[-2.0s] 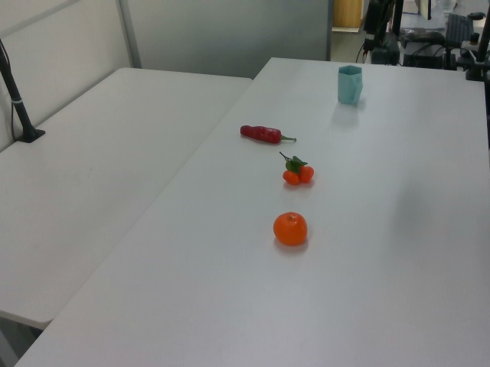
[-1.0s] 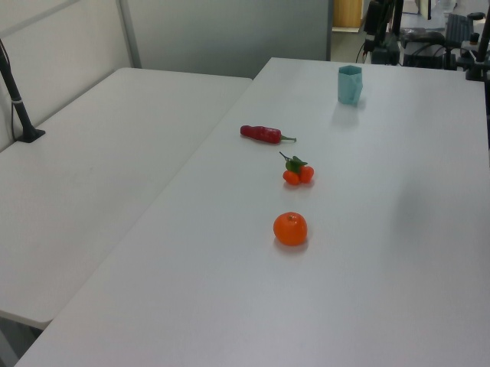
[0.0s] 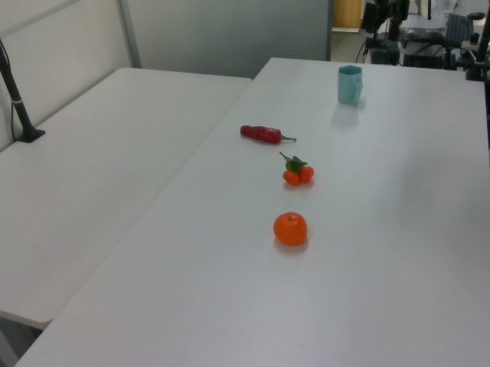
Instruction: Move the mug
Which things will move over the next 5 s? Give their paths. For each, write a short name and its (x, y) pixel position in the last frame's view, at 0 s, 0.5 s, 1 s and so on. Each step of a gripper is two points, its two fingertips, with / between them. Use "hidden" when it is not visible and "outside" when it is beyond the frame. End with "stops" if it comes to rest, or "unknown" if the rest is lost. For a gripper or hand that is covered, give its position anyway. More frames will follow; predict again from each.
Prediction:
light blue hexagonal mug: (350, 85) (350, 85) (350, 85) (350, 85) (350, 85) (350, 85) (350, 85) (349, 84) (348, 82) (346, 73) (336, 42)
gripper: (391, 40)/(370, 48) (393, 38)/(367, 42) (388, 48)/(361, 50) (379, 69)/(353, 71) (371, 81)/(346, 83) (369, 88)/(346, 90) (364, 96)/(350, 98) (362, 96)/(351, 97) (359, 95)/(353, 96) (357, 87)/(351, 87) (347, 55)/(341, 55)

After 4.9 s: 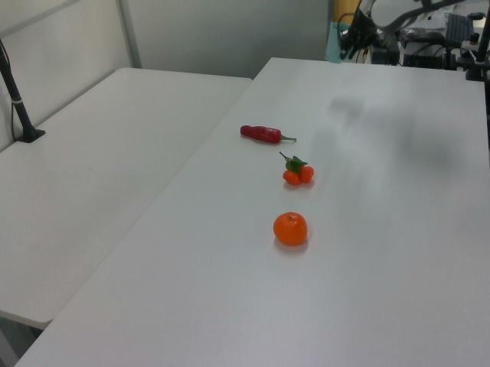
light blue hexagonal mug: (337, 43) (329, 40) (339, 75) (351, 124) (355, 145) (359, 153) (366, 157) stops
gripper: (349, 58)/(343, 58) (346, 49)/(341, 50) (362, 82)/(359, 84) (373, 127)/(371, 131) (379, 150)/(378, 154) (381, 155)/(381, 160) (386, 156)/(385, 165) (394, 138)/(394, 153) (393, 102)/(389, 114) (403, 56)/(392, 66) (390, 43)/(378, 52)

